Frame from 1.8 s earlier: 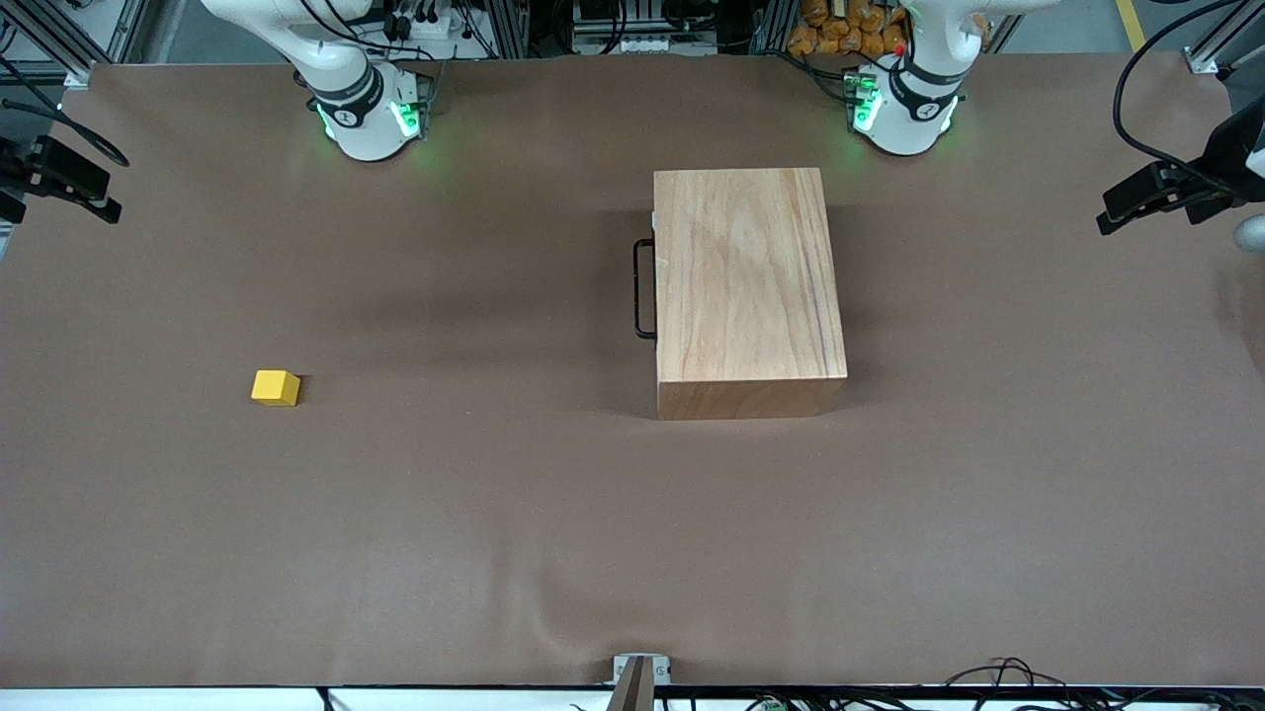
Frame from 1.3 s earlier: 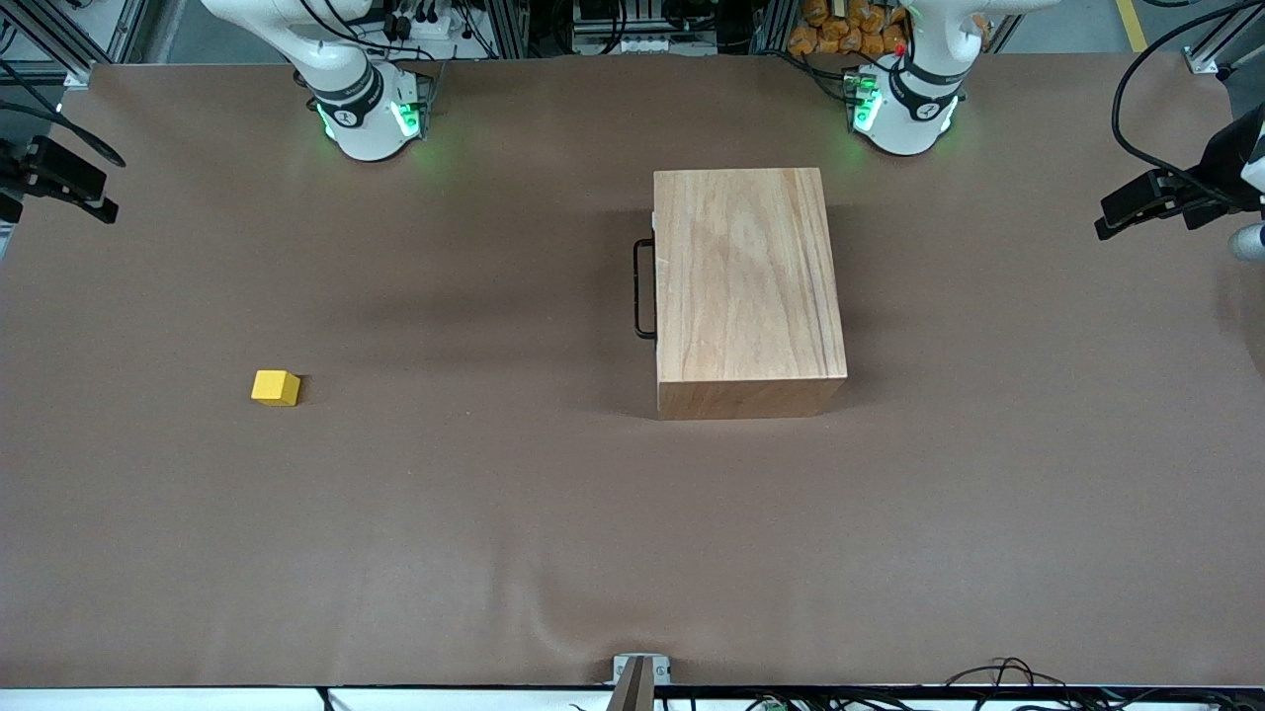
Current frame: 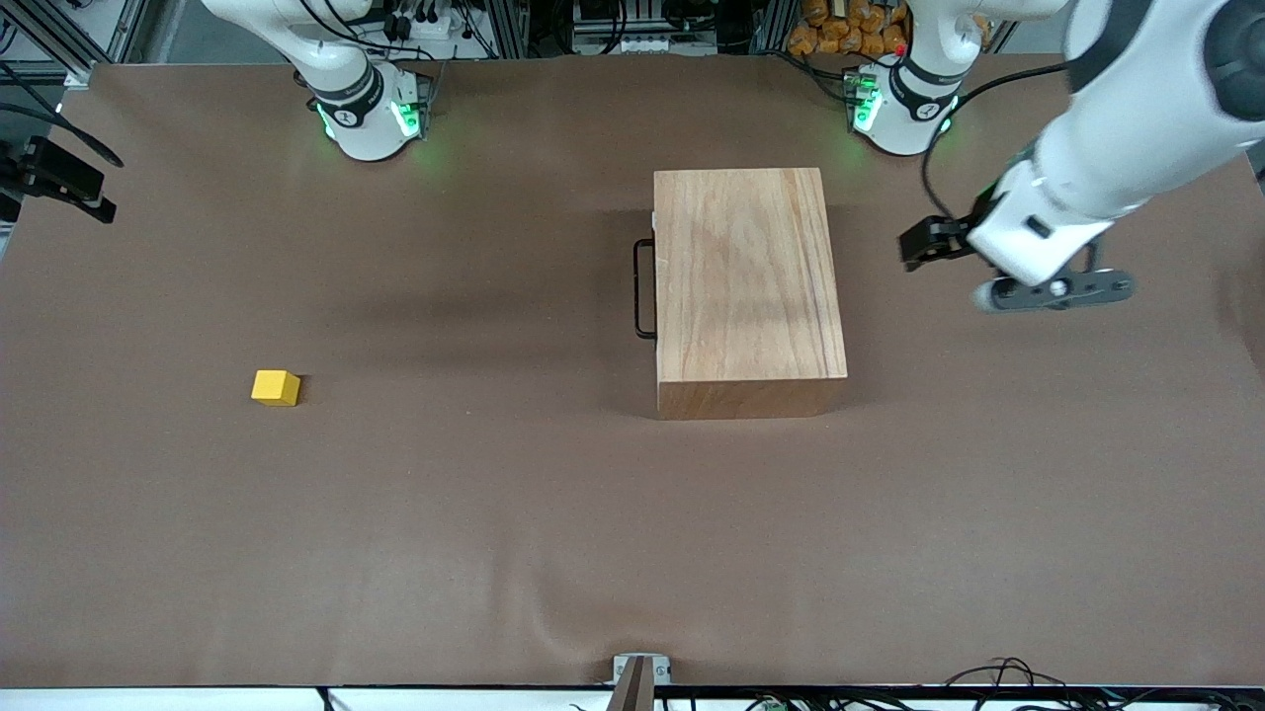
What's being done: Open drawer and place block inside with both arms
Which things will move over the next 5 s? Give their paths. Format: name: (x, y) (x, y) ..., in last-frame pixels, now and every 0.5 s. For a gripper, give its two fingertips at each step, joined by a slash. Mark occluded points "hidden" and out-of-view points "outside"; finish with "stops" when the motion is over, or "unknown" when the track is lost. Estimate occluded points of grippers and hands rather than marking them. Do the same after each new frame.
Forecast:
robot's left gripper: (911, 264)/(987, 258) (780, 291)/(856, 289) (675, 277)/(745, 273) (604, 282)/(668, 273) (575, 273)/(634, 261) (572, 282)/(626, 268) (576, 288)/(629, 275) (585, 299)/(637, 284) (590, 303)/(641, 288) stops

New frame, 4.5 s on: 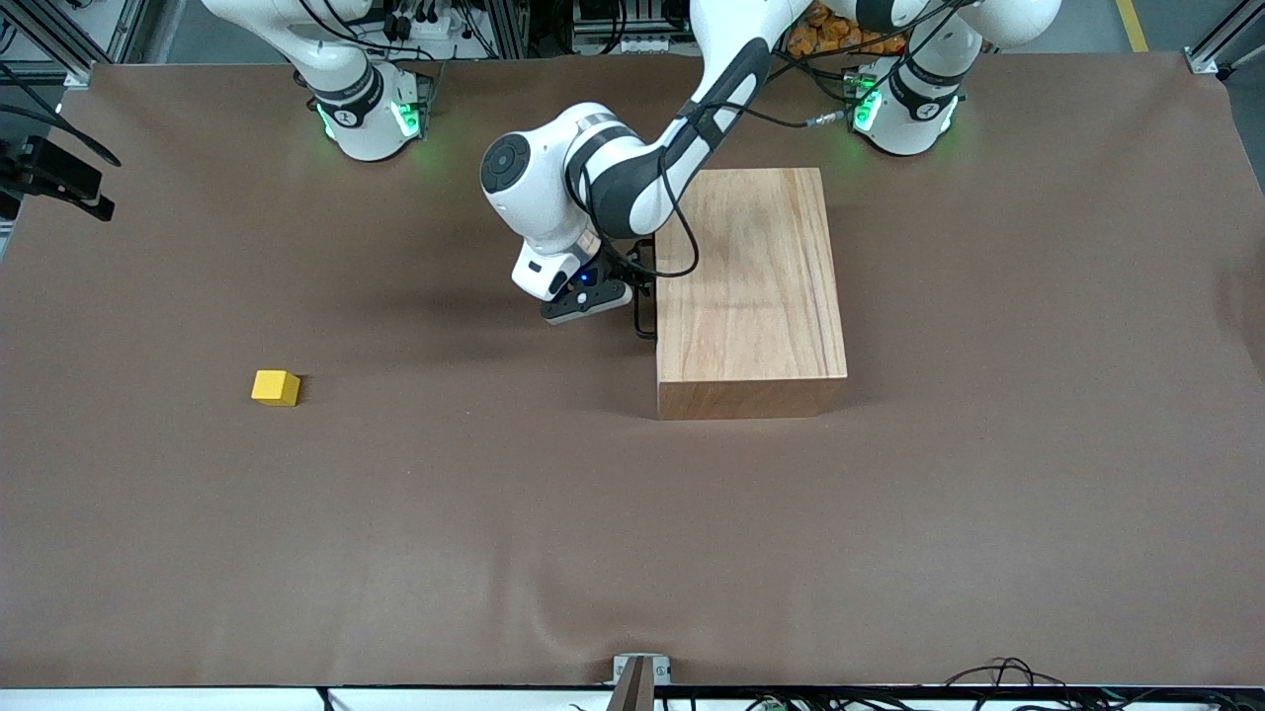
wooden drawer with black handle: (737, 292) (735, 292) (732, 292) (721, 292) (708, 292) (699, 292) (692, 292) (682, 292) (669, 294) stops
robot's left gripper: (592, 305)/(642, 290) (588, 309)/(638, 295) (581, 309)/(632, 296) (567, 309)/(619, 298) (550, 306)/(604, 298) (541, 303)/(594, 296) (537, 301)/(591, 294) (525, 297)/(579, 292) (511, 295)/(566, 292) (502, 293)/(557, 292) (493, 289)/(550, 288)

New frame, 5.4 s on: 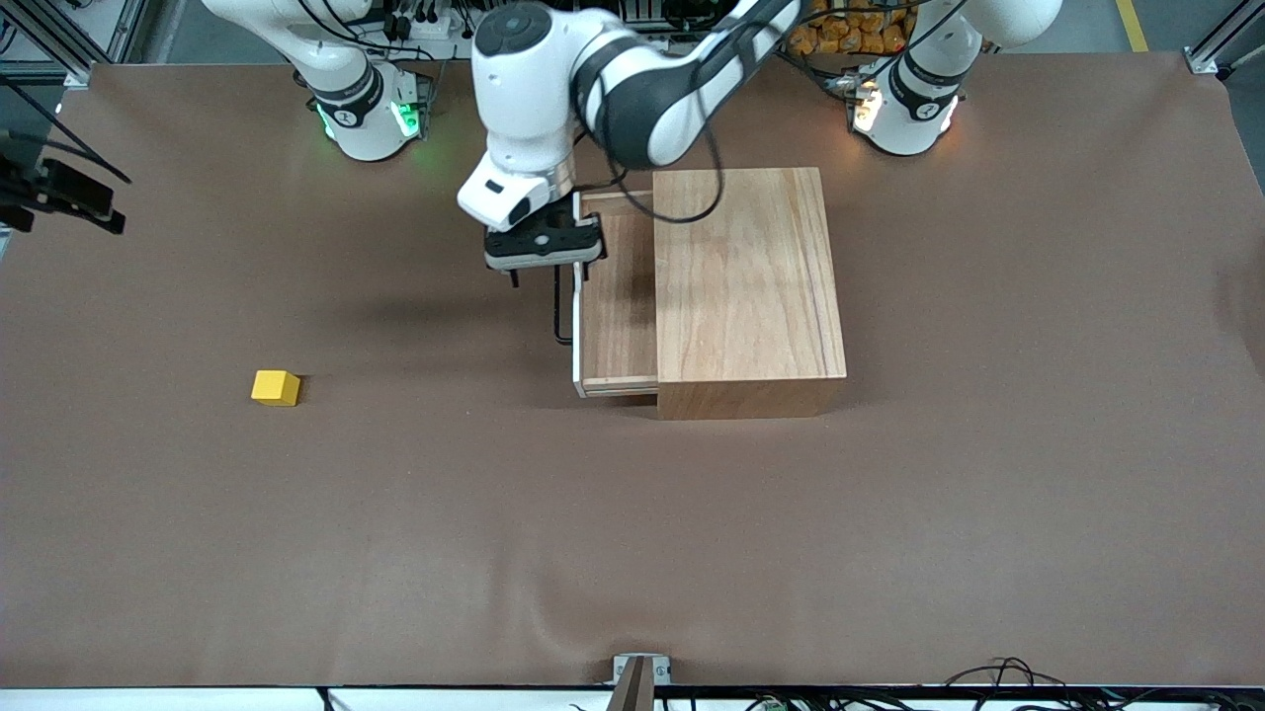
yellow block: (277, 387) (277, 387) (277, 387) (277, 387) (277, 387) (275, 389) (347, 358) (434, 322) (547, 275) (611, 279) (619, 299)
robot's left gripper: (514, 282)/(578, 275) (665, 270)/(742, 252) (877, 309)/(963, 294) (1040, 319)/(1128, 306) (1114, 303)/(1198, 292) (1081, 275)/(1159, 269) (1057, 272)/(1136, 269) (1099, 262)/(1181, 256) (1115, 261)/(1197, 254) (1101, 252)/(1183, 246) (1086, 250)/(1169, 245)
robot's right gripper: (33, 222)/(118, 224) (108, 296)/(179, 299) (181, 370)/(239, 372) (222, 379)/(272, 381) (235, 380)/(282, 384) (253, 382)/(281, 384) (275, 369)/(302, 373) (376, 343)/(408, 352) (529, 262)/(564, 272) (585, 264)/(619, 272) (596, 282)/(631, 291)

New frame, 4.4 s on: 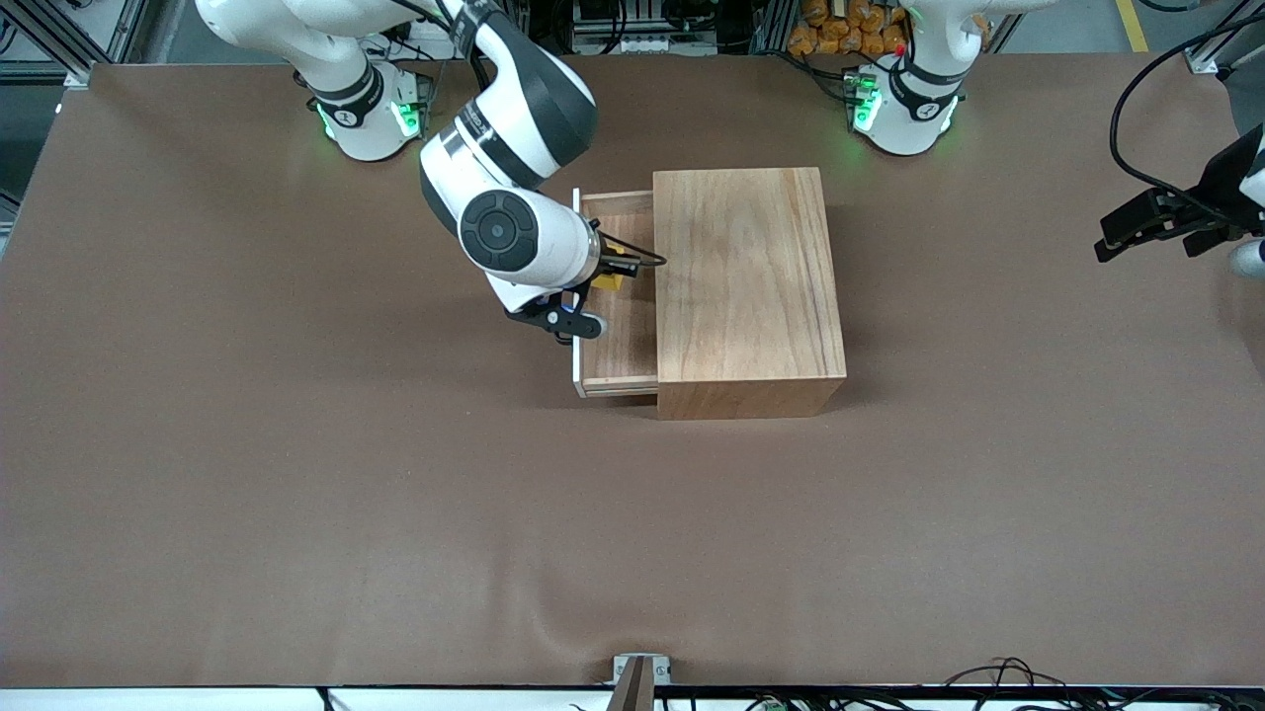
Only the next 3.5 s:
yellow block: (609, 273) (619, 299) stops
robot's left gripper: (1103, 255)/(1185, 249) (1093, 250)/(1176, 245) (1081, 249)/(1164, 245) (1089, 250)/(1172, 245) (1097, 246)/(1180, 241) (1100, 234)/(1185, 229) (1097, 222)/(1182, 217) (1092, 205)/(1177, 201)
robot's right gripper: (587, 256)/(622, 264) (596, 283)/(629, 290) (574, 284)/(631, 298) (434, 318)/(493, 344) (229, 336)/(289, 364) (4, 261)/(98, 259) (40, 249)/(125, 257) (38, 223)/(121, 229)

